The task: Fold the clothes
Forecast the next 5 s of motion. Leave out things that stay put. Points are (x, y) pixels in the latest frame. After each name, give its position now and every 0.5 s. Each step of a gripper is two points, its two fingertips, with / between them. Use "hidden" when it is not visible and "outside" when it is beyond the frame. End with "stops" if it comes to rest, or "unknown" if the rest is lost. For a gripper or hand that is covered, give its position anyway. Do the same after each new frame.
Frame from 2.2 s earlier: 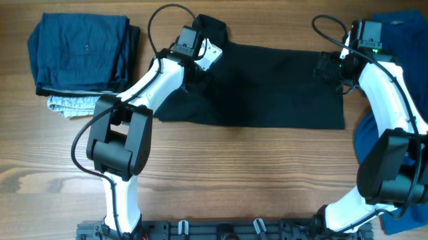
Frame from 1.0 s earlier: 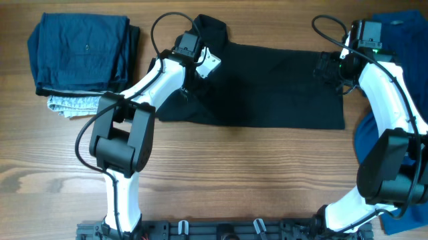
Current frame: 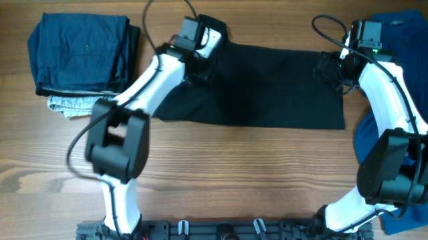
robot's left gripper: (195, 58)/(215, 69) (165, 78)/(180, 81) (165, 73)/(179, 75) (174, 75)/(175, 75) (172, 63)/(177, 62) (171, 62)/(171, 62) (175, 82)/(175, 82) (182, 65)/(184, 65) (193, 63)/(193, 63) (209, 73)/(210, 73) (217, 27)/(220, 28)

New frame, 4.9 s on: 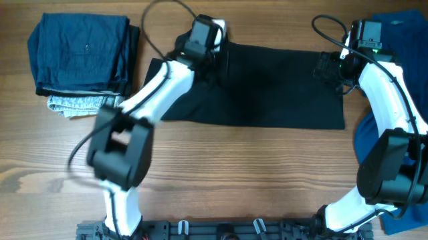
robot's left gripper: (222, 51)/(224, 52) outside (108, 12)/(140, 1) stops
robot's right gripper: (319, 68)/(350, 77) (319, 68)/(350, 77) (297, 41)/(325, 48) (218, 47)/(238, 45) (211, 24)/(231, 20) (212, 32)/(225, 29) (222, 29)/(222, 29) (233, 29)/(239, 28) (351, 27)/(373, 35) (324, 55)/(342, 58) (325, 53)/(341, 54)

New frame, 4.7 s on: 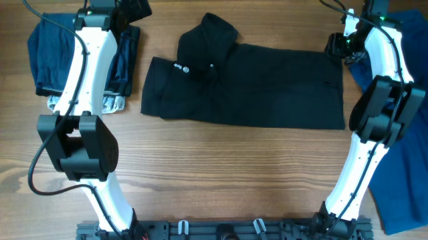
robot's left gripper: (108, 12)/(141, 1) (108, 12)/(141, 1) (108, 12)/(141, 1) (172, 17)/(197, 13) (193, 29)/(213, 30) (182, 33)/(198, 34) (186, 18)/(207, 21) (191, 28)/(197, 29) (194, 19)/(207, 21) (195, 25)/(205, 27) (197, 20)/(197, 20)
robot's right gripper: (325, 51)/(344, 53) (332, 54)/(332, 54) (332, 54)/(332, 54) (330, 54)/(330, 54) (317, 53)/(318, 53) stops

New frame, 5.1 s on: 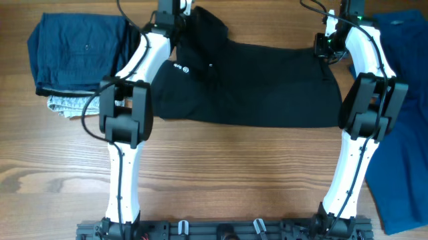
black shirt: (242, 80) (240, 86) (238, 93) (236, 98) stops
robot's left gripper: (194, 14)/(194, 14) (177, 29)/(177, 29) (169, 60)/(169, 60) (169, 95)/(169, 95) (164, 100)/(165, 100) (154, 76)/(167, 75) (188, 79)/(194, 79) (188, 82)/(193, 82) (186, 82)/(192, 82) stops
robot's right gripper: (317, 52)/(317, 52) (332, 46)/(332, 46) (327, 75)/(327, 75) (326, 97)/(326, 98) (320, 112)/(321, 112) (329, 85)/(346, 90) (271, 82)/(271, 82) (266, 104)/(266, 104) (278, 93)/(278, 93) (293, 120)/(293, 120) (316, 91)/(316, 92)

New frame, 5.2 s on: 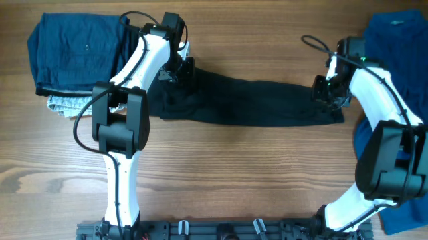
robot's left gripper: (184, 83)/(191, 82) (183, 83)/(191, 82) (182, 83)/(191, 83) (182, 83)/(191, 83) (178, 83)/(186, 83) (219, 79)/(222, 80) (213, 92)/(216, 92) (211, 93)/(211, 93) (216, 90)/(216, 90) (211, 93)/(212, 93) (207, 102)/(208, 102)
robot's right gripper: (318, 99)/(318, 100) (319, 121)/(319, 121) (340, 89)/(353, 93) (330, 103)/(330, 103) (335, 98)/(345, 100) (327, 95)/(345, 101) (315, 98)/(331, 103) (336, 72)/(353, 76) (319, 103)/(320, 103) (319, 103)/(320, 103) (316, 103)/(327, 106)

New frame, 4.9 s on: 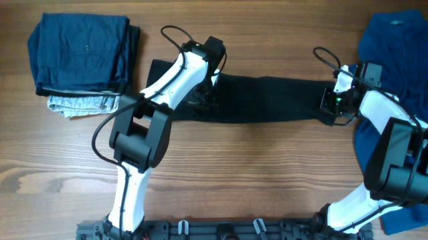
black shirt: (239, 97) (239, 97) (239, 97) (255, 96) (253, 95) (241, 94) (235, 94) stops
robot's left gripper: (205, 108)/(206, 108) (179, 68)/(188, 68) (162, 72)/(173, 71) (146, 72)/(155, 70) (135, 73)/(147, 70) (134, 74)/(148, 70) (133, 74)/(148, 70) (133, 75)/(149, 71) (132, 75)/(149, 71) (132, 76)/(149, 72) (130, 78)/(150, 73)
robot's right gripper: (316, 103)/(322, 104) (331, 91)/(352, 98) (332, 96)/(341, 98) (362, 94)/(362, 94) (336, 80)/(336, 80) (266, 77)/(267, 77) (238, 84)/(256, 84) (246, 79)/(250, 80) (251, 84)/(252, 84) (240, 108)/(242, 109) (302, 82)/(315, 82)

